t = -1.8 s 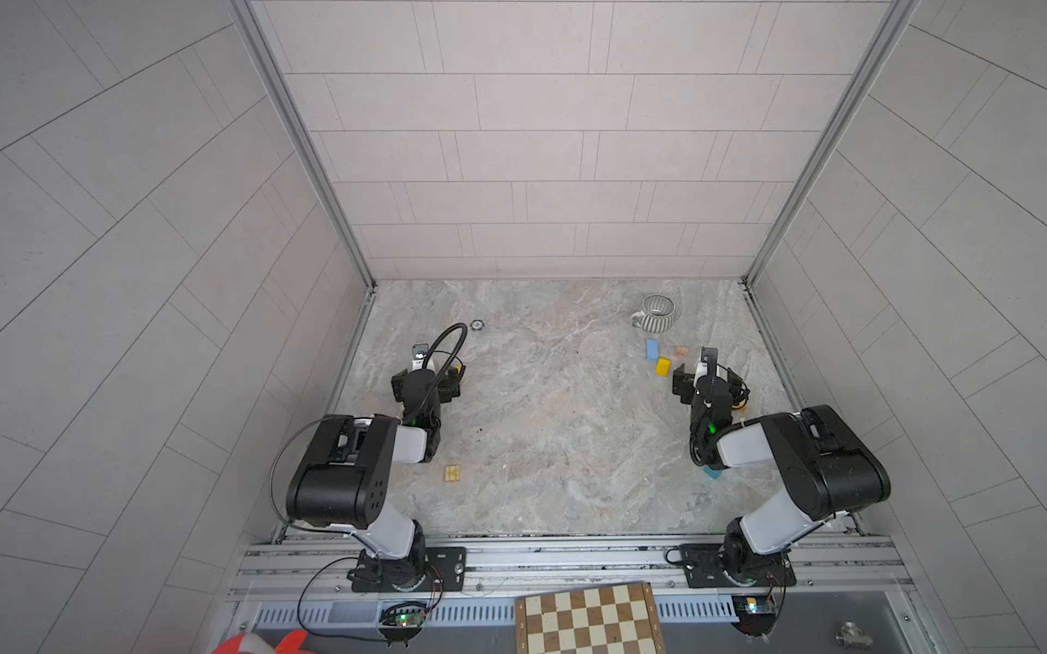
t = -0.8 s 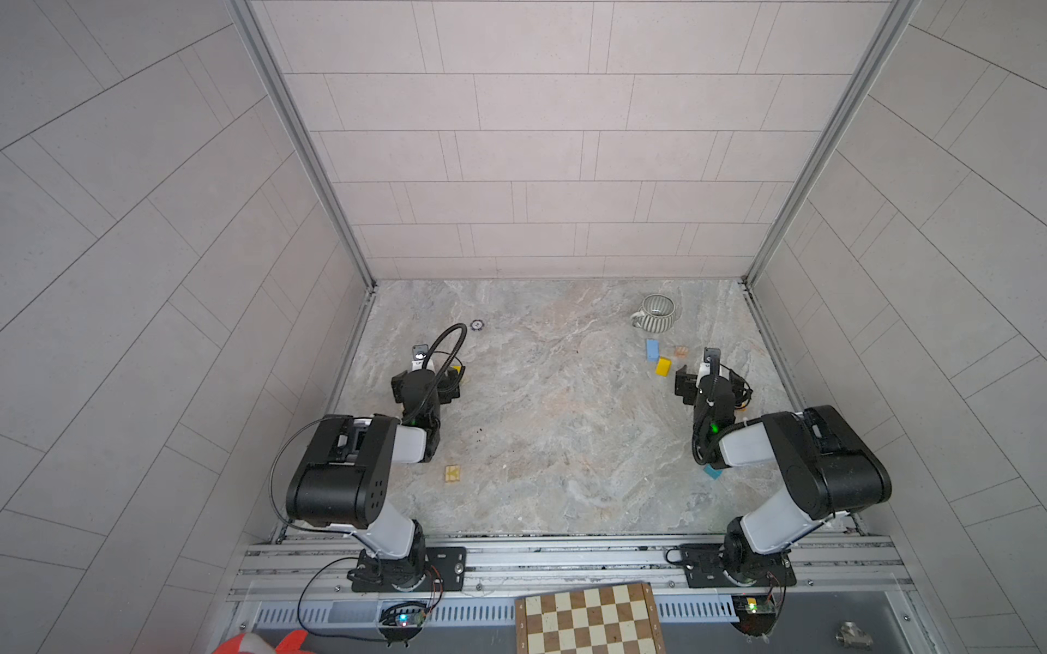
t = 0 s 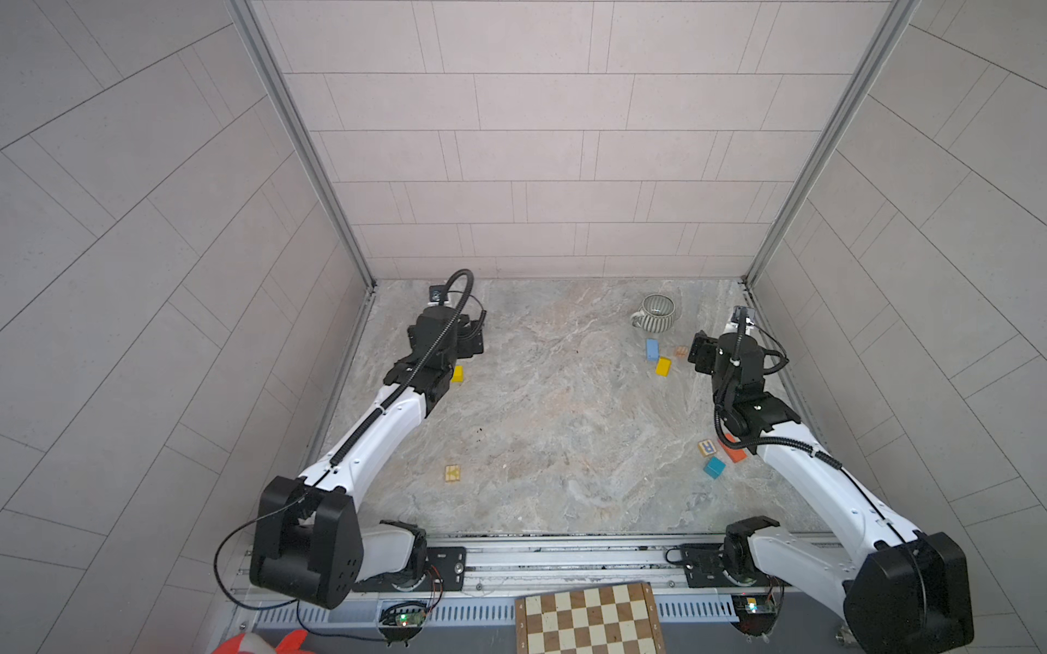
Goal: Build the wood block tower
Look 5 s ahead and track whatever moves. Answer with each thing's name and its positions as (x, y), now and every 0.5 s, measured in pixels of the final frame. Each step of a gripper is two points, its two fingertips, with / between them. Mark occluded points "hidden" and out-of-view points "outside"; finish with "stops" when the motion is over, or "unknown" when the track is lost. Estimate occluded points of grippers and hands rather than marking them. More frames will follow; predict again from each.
orange cylinder block: hidden hidden (731, 405) (731, 405) (731, 405) (730, 403) (732, 402) (713, 392) (655, 389) (580, 394) (550, 398)
left gripper: (429, 343)/(474, 340) (474, 368)/(523, 370) (476, 382)/(527, 384) (476, 387)/(528, 389) (476, 387)/(528, 389) (477, 389)/(530, 390) (478, 389)/(530, 391) (475, 387)/(527, 389) (464, 397)/(517, 396) (451, 415)/(503, 411) (447, 423)/(499, 418)
right gripper: (697, 356)/(743, 365) (690, 379)/(735, 389) (716, 396)/(751, 412) (721, 397)/(754, 422) (720, 394)/(751, 420) (722, 393)/(743, 413) (725, 392)/(740, 410) (706, 386)/(723, 399) (649, 383)/(664, 395) (578, 386)/(585, 403) (549, 389)/(552, 406)

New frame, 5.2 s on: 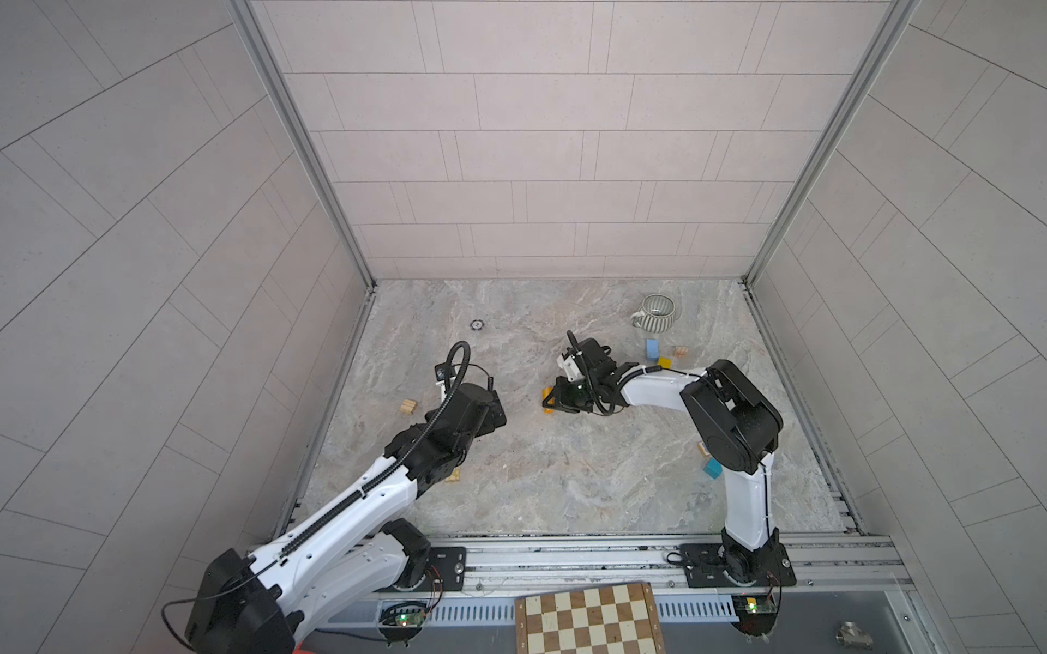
teal cube block: (713, 468) (713, 468) (713, 468) (713, 468) (713, 468) (713, 468) (713, 468) (708, 463) (703, 464) (694, 450) (684, 437)
left gripper: (448, 423)/(501, 419) (448, 423)/(501, 419) (454, 418)/(505, 413) (460, 415)/(511, 410) (471, 421)/(522, 418) (480, 431)/(531, 429) stops
right gripper: (548, 391)/(551, 407) (553, 389)/(555, 410) (585, 381)/(589, 399) (623, 381)/(630, 396) (680, 412)/(688, 428) (696, 434)/(721, 456) (692, 445)/(728, 474) (690, 437)/(721, 463) (689, 451)/(715, 468) (683, 440)/(704, 454) (677, 428)/(694, 440)

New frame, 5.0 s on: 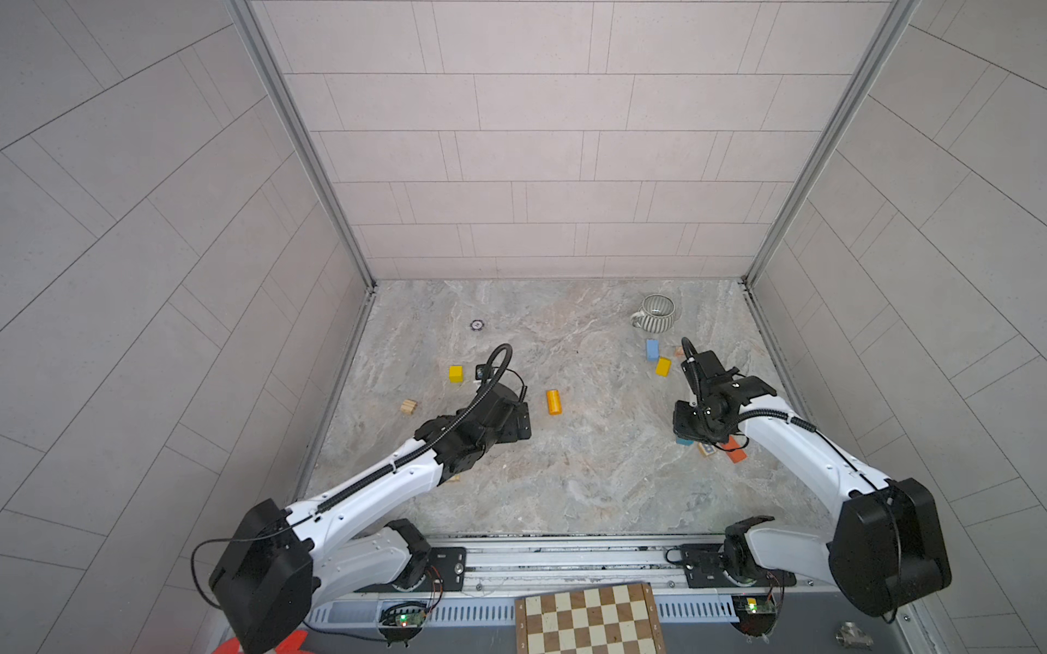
teal cube block: (684, 437) (643, 420) (602, 404) (569, 391) stops
left gripper: (474, 433)/(525, 432) (460, 422)/(510, 419) (446, 411)/(495, 406) (435, 402)/(483, 396) (435, 402)/(483, 396) (434, 401)/(482, 394) (434, 388)/(480, 384) (438, 362)/(483, 361) (437, 354)/(481, 353) (434, 359)/(476, 357) (437, 361)/(474, 360)
right gripper: (677, 428)/(694, 440) (635, 414)/(653, 421) (592, 399)/(613, 401) (557, 387)/(580, 386) (554, 387)/(578, 387) (553, 387)/(579, 386) (566, 385)/(588, 385) (600, 382)/(612, 397) (616, 395)/(631, 421) stops

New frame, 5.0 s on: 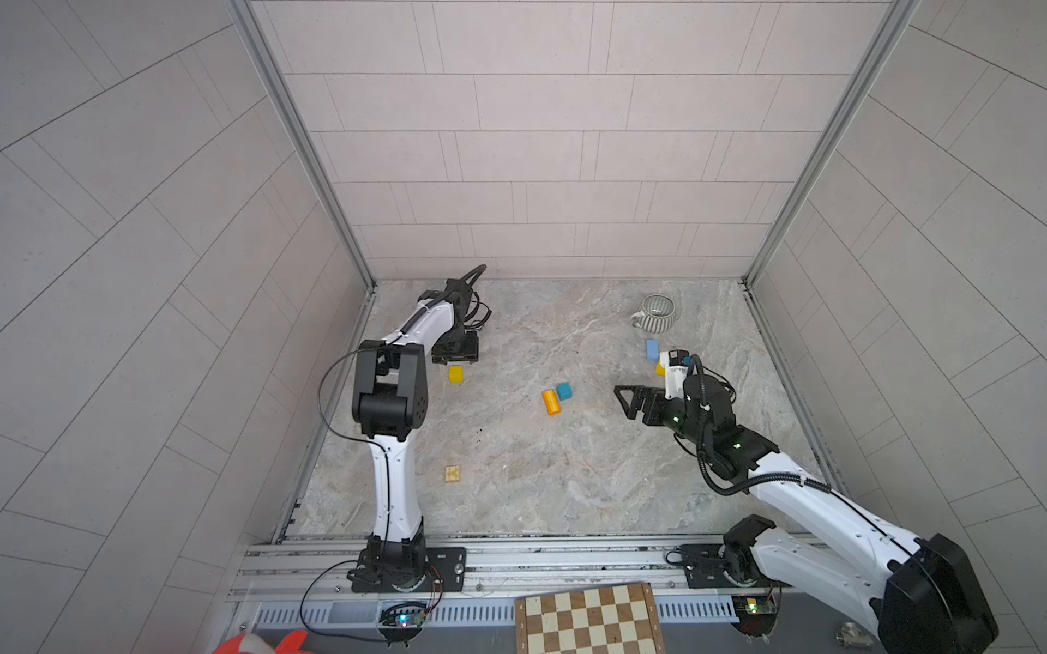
yellow cube block: (456, 374) (456, 374) (456, 374) hidden hidden hidden (577, 411) stops
left gripper: (437, 361)/(474, 360) (438, 368)/(473, 366) (447, 373)/(466, 371) (488, 387)/(507, 385) (528, 401)/(548, 399) (563, 412)/(582, 410) (566, 414)/(589, 410) (560, 415)/(597, 409) (538, 397)/(581, 387) (494, 445)/(530, 430) (491, 445)/(524, 431)
right gripper: (615, 387)/(631, 417) (613, 387)/(631, 417) (613, 387)/(631, 417) (627, 387)/(644, 415) (640, 387)/(656, 413) (653, 387)/(667, 412) (651, 390)/(666, 414) (651, 392)/(667, 417) (656, 405)/(669, 425) (623, 414)/(633, 423) (605, 414)/(611, 423)

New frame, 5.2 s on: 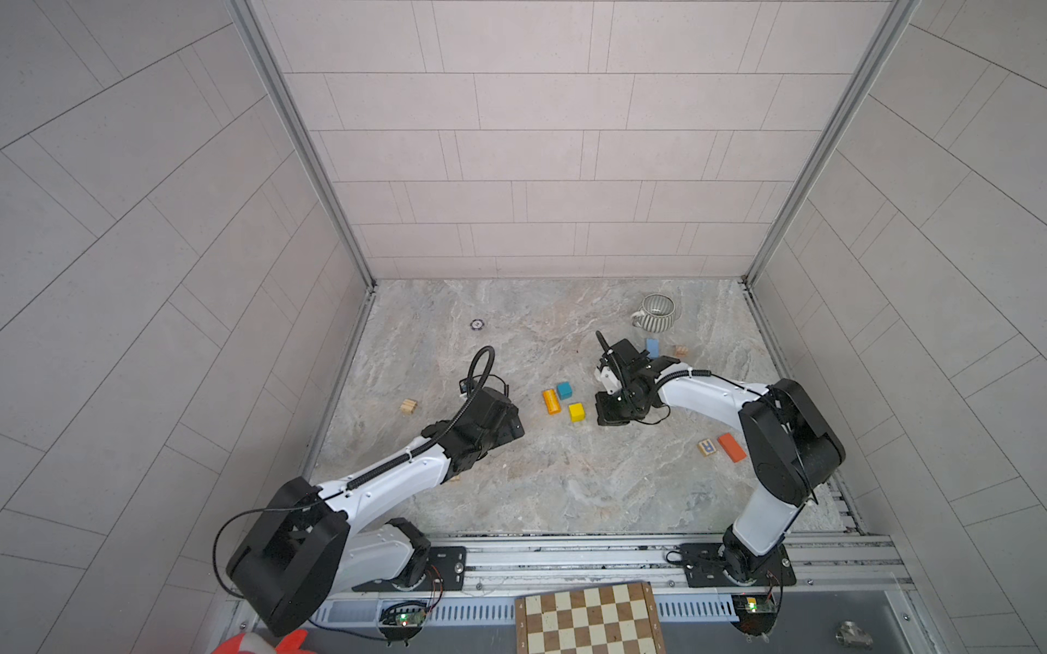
left gripper: (489, 445)/(522, 432) (492, 444)/(522, 432) (496, 443)/(523, 432) (500, 442)/(524, 431) (508, 436)/(528, 427) (517, 429)/(532, 422) (527, 421)/(537, 416) (537, 416)/(543, 410) (544, 412)/(549, 406) (549, 409)/(554, 402) (553, 406)/(558, 399)
right gripper: (597, 414)/(600, 423) (586, 417)/(588, 427) (578, 414)/(580, 424) (573, 411)/(574, 421) stops

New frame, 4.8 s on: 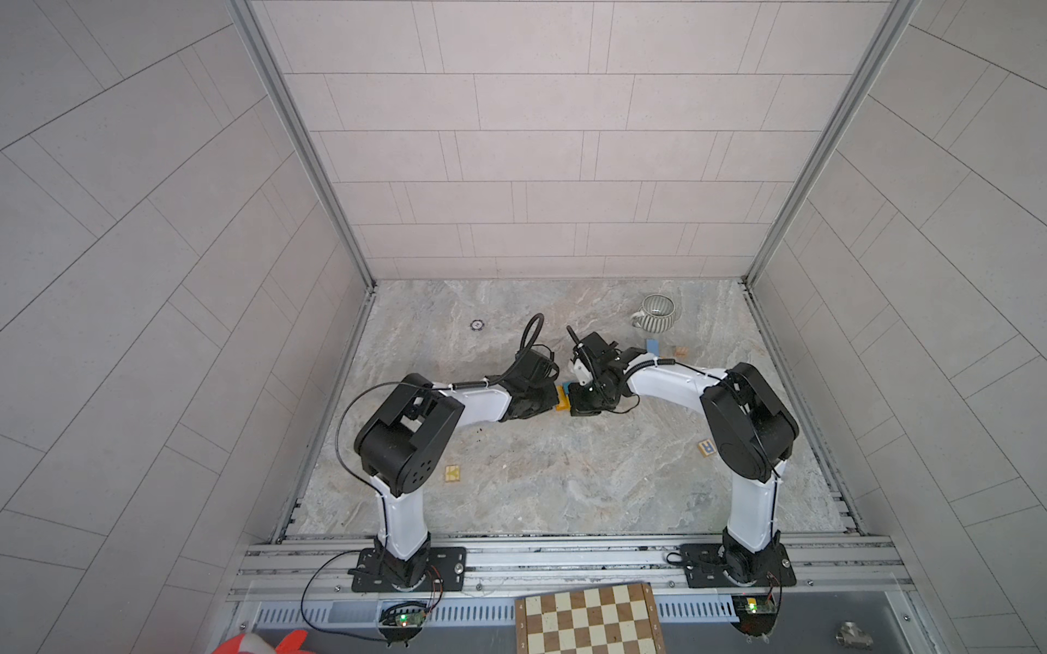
left gripper: (551, 407)/(556, 401) (555, 405)/(560, 398) (558, 404)/(563, 397) (558, 404)/(563, 397) (552, 397)/(559, 390) (537, 404)/(545, 397) (525, 419)/(534, 412) stops
right gripper: (573, 405)/(574, 415) (574, 405)/(577, 415) (576, 401)/(578, 411) (576, 401)/(579, 410) (598, 395)/(606, 406) (636, 370)/(651, 381) (644, 354)/(673, 358) (640, 349)/(670, 351) (642, 348)/(665, 350) stops

